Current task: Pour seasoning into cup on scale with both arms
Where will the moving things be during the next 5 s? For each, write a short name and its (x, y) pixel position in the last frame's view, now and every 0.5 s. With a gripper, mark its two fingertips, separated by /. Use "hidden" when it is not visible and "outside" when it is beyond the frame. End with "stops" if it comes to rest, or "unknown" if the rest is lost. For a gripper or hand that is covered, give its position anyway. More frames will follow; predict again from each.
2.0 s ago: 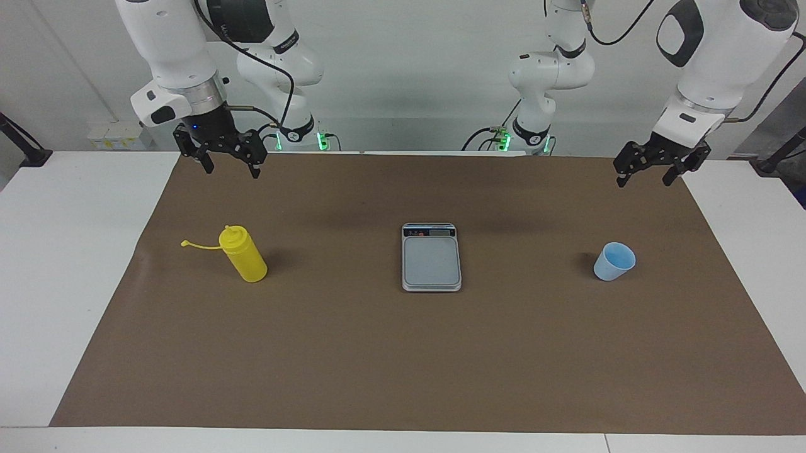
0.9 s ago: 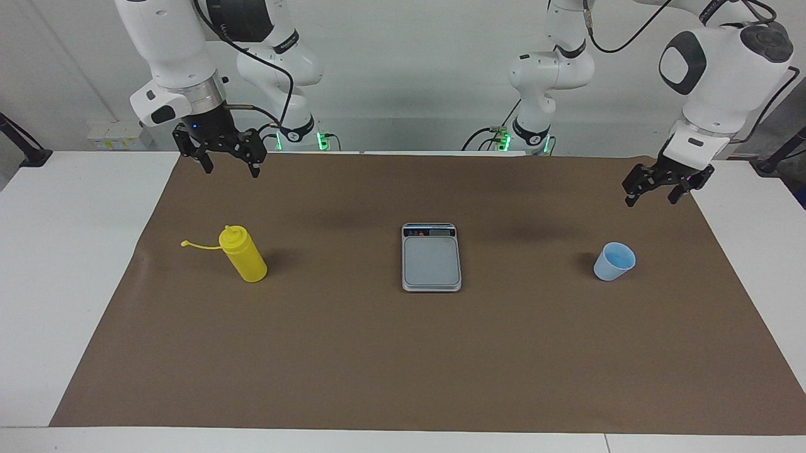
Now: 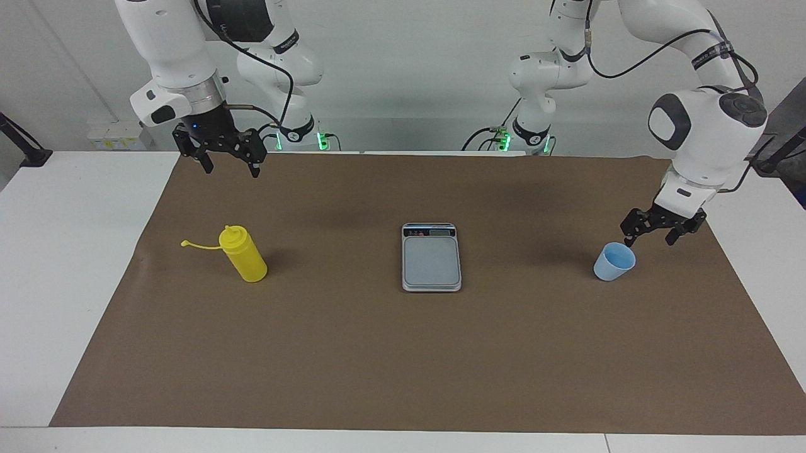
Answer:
blue plastic cup: (615, 262) (615, 262) (615, 262) (615, 262) (615, 262) (615, 262) (614, 261) (611, 259) (609, 260) (596, 267) (574, 263)
robot's left gripper: (630, 243)/(668, 241) (631, 256)/(669, 253) (626, 259)/(662, 257) (619, 257)/(654, 255) (613, 256)/(648, 254) (610, 258)/(643, 256) (616, 260)/(633, 259) (622, 260)/(626, 260) (624, 261)/(626, 261) (613, 269)/(615, 269) (588, 261)/(589, 261)

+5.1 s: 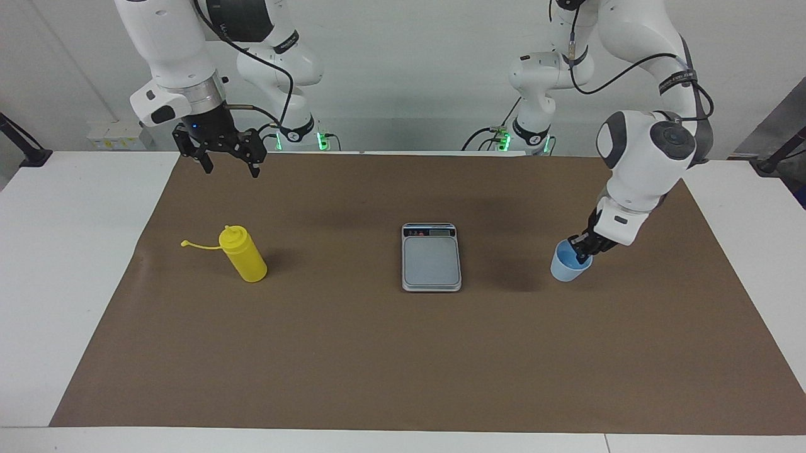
blue plastic cup: (569, 262) (519, 254) (482, 246) (463, 245) (444, 246) (437, 248) stops
robot's left gripper: (580, 260)/(582, 260) (530, 251)/(532, 250) (492, 244)/(494, 243) (476, 244)/(478, 243) (455, 245)/(457, 245) (448, 247)/(449, 247) (449, 252)/(450, 251) (448, 253)/(450, 252) (442, 255)/(458, 251) (448, 252)/(466, 248) (471, 238)/(491, 232)

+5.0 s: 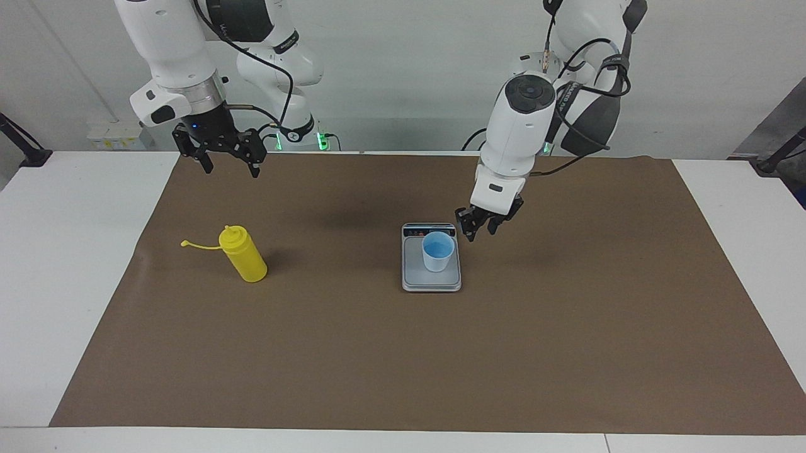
robot's left gripper: (471, 238)/(491, 231) (539, 205)/(567, 196) (633, 170)/(665, 164) (638, 181)/(673, 177) (627, 185)/(667, 181) (625, 193)/(665, 189) (633, 201)/(674, 198) stops
robot's right gripper: (211, 170)/(255, 174) (204, 170)/(248, 174) (173, 185)/(217, 178) (169, 203)/(207, 185) (173, 216)/(205, 190) (187, 236)/(215, 209) (207, 252)/(230, 223) (218, 261)/(239, 231) (233, 265)/(253, 234) (236, 266)/(255, 238) (245, 263)/(256, 246)

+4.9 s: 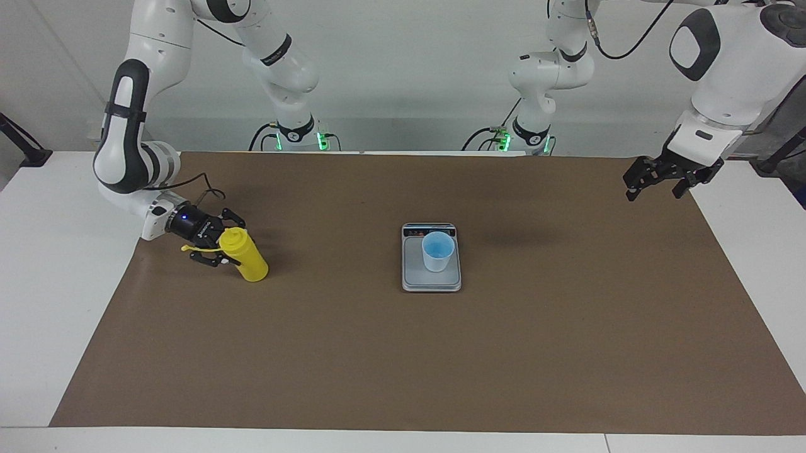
yellow squeeze bottle: (244, 254) (249, 254) (258, 246) (270, 246) (305, 254) (342, 257) (364, 259) (373, 259) (378, 259) stops
robot's right gripper: (242, 264)/(255, 244) (249, 264)/(261, 246) (261, 252)/(273, 235) (279, 260)/(290, 244) (309, 268)/(319, 252) (343, 267)/(352, 252) (372, 269)/(378, 255) (379, 269)/(382, 257) (386, 267)/(386, 255) stops

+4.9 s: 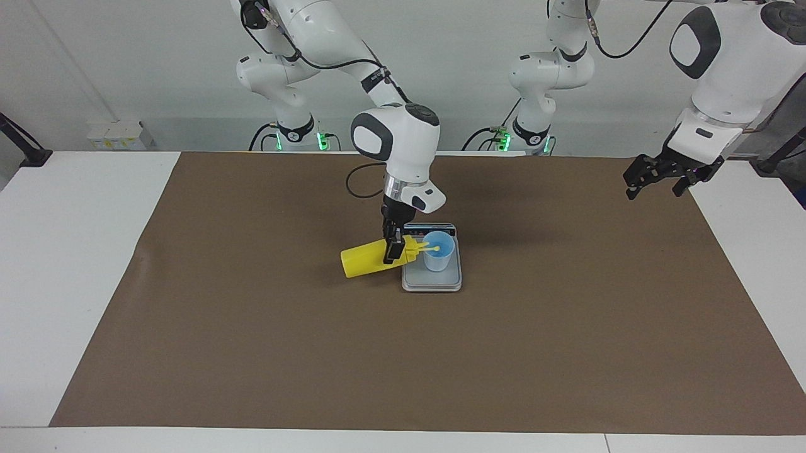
yellow squeeze bottle: (380, 255) (379, 253) (375, 252) (374, 252) (374, 250) (375, 248) (377, 247) (372, 243) (363, 242) (348, 242) (323, 242)
robot's right gripper: (388, 264)/(386, 254) (387, 259)/(384, 249) (383, 259)/(380, 249) (384, 258)/(380, 249) (380, 260)/(376, 251) (384, 257)/(380, 248) (384, 257)/(381, 248) (382, 251)/(382, 242) (368, 251)/(373, 240) (340, 252)/(347, 240) (316, 250)/(323, 237)

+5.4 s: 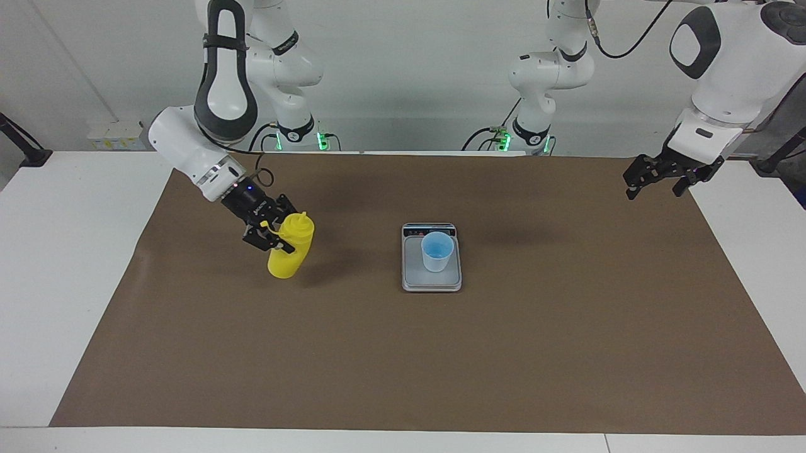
yellow squeeze bottle: (291, 245) (261, 238) (252, 237) stops
robot's right gripper: (293, 251)/(301, 239) (260, 244)/(269, 232) (253, 244)/(262, 232) (239, 251)/(259, 223) (228, 243)/(247, 214) (191, 236)/(213, 208) (170, 211)/(200, 186) (182, 194)/(220, 179) (187, 182)/(231, 179) (195, 164)/(241, 168) (213, 155)/(259, 160)

